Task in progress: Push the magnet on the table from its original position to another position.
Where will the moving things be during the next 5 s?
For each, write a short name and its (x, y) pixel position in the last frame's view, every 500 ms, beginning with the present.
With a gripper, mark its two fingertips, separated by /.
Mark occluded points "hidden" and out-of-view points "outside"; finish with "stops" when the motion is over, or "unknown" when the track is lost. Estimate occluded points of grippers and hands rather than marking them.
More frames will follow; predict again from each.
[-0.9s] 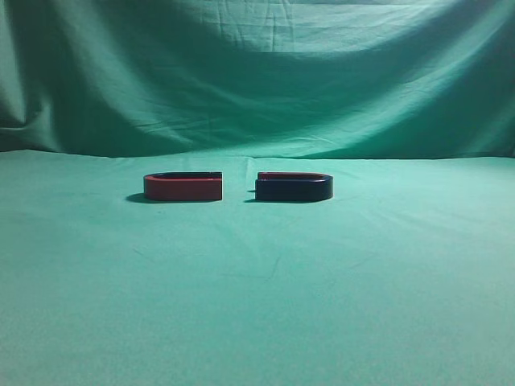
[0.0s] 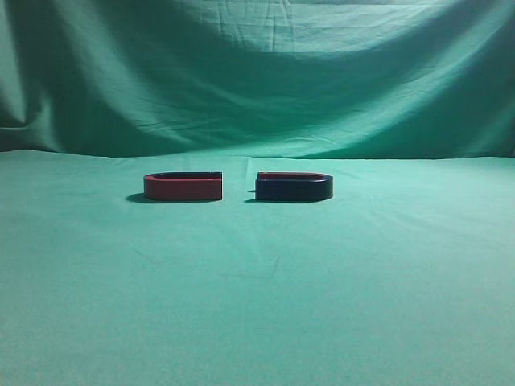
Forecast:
dark blue and red horseshoe magnet: (294, 187) (294, 187) (294, 187) (294, 187) (294, 187) (294, 187) (271, 186) (262, 186) stops
robot's right gripper: outside outside outside outside (453, 93)/(453, 93) (360, 159)/(360, 159) (326, 186)/(326, 186) (308, 159)/(308, 159) outside outside outside

